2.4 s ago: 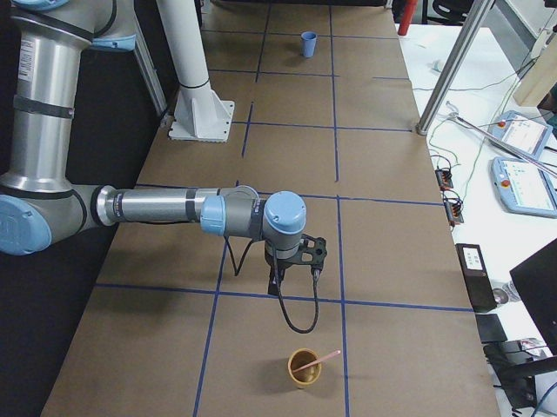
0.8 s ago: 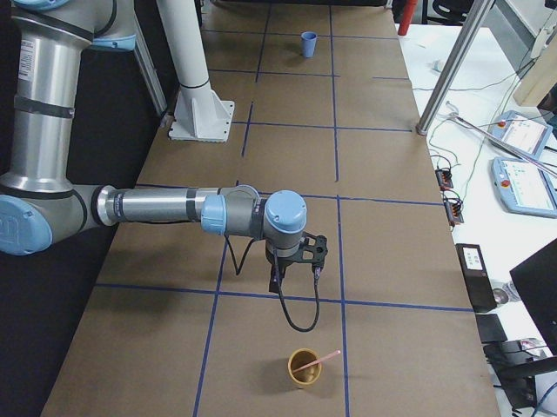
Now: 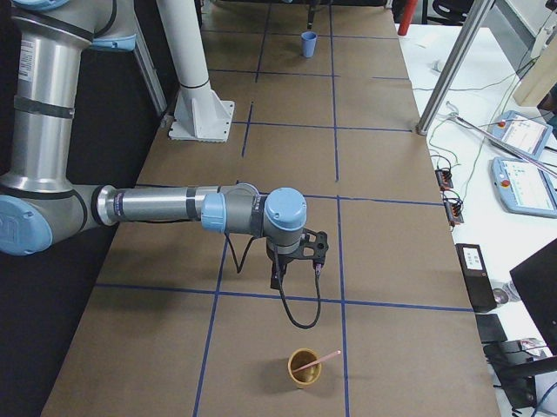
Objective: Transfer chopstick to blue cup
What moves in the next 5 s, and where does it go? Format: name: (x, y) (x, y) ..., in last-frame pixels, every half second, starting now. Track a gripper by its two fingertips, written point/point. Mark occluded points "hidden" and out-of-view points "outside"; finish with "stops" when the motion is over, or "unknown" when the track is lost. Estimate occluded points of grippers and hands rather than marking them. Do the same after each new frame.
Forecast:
blue cup: (308, 44) (308, 44) (313, 47) (315, 54) (309, 79) (305, 93) (303, 104) (301, 115) stops
robot's left gripper: (309, 23)/(308, 30) (308, 31)/(308, 38) (309, 36)/(308, 39) (315, 46)/(315, 47) (304, 85)/(304, 85) (303, 102)/(303, 102) (300, 106)/(300, 106) (300, 103)/(300, 107) (302, 87)/(302, 94) (300, 81)/(301, 88) (301, 80)/(301, 87)
robot's right gripper: (283, 253)/(278, 283) (283, 253)/(278, 283) (283, 253)/(278, 283) (284, 251)/(279, 281) (284, 250)/(279, 280) (284, 249)/(279, 279) (284, 248)/(279, 278) (284, 247)/(279, 278) (290, 264)/(288, 295) (304, 311)/(309, 345) (317, 330)/(320, 367)

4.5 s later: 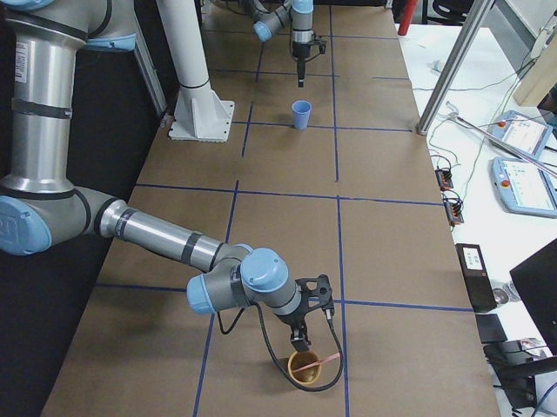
pink chopstick: (316, 363) (316, 363) (316, 363) (316, 363) (316, 363) (317, 361) (320, 356) (322, 351) (330, 335) (334, 273) (335, 185)
robot's right gripper: (304, 309)/(308, 343) (316, 330)/(320, 367) (324, 342)/(327, 379) (328, 344)/(330, 380) (329, 347)/(331, 377) (330, 354)/(331, 369) (331, 358)/(331, 361) (336, 343)/(337, 347) (347, 338)/(347, 342) (358, 260)/(359, 263) (368, 152)/(370, 154)

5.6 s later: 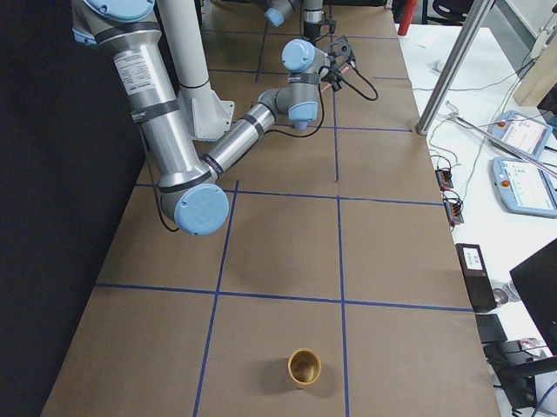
pink chopstick: (335, 78) (322, 82) (312, 86) (312, 93) (311, 99) (311, 104) stops
robot's left gripper: (311, 61)/(311, 68) (314, 57)/(313, 63) (314, 57)/(313, 63) (314, 57)/(313, 63) (314, 55)/(313, 61) (315, 44)/(312, 51) (322, 14)/(315, 23) outside outside outside outside
robot's right gripper: (341, 76)/(342, 78) (320, 69)/(321, 71) (320, 78)/(321, 80) (317, 84)/(317, 86) (312, 75)/(317, 92) (322, 101)/(327, 120) (344, 166)/(353, 187) (339, 236)/(351, 263) (318, 270)/(329, 301) (307, 278)/(316, 310) (305, 283)/(312, 315)

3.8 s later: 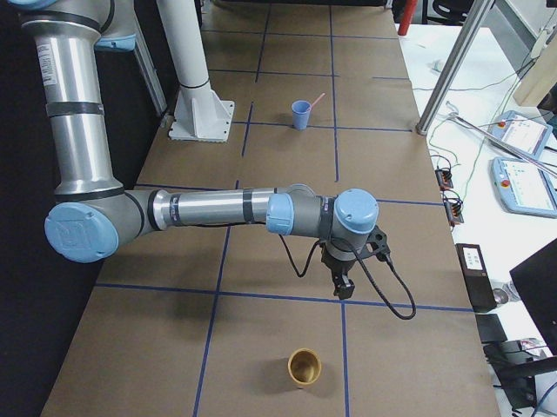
robot's left gripper: outside outside outside outside outside outside/(301, 0) outside/(301, 1) outside/(308, 1) stops
robot's right gripper: (326, 261)/(338, 292) (312, 274)/(321, 306) (305, 282)/(313, 314) (305, 282)/(312, 314) (300, 281)/(308, 313) (302, 273)/(309, 304) (302, 266)/(308, 297) (297, 264)/(303, 295) (291, 261)/(296, 291) (286, 260)/(290, 289) (286, 260)/(290, 289)

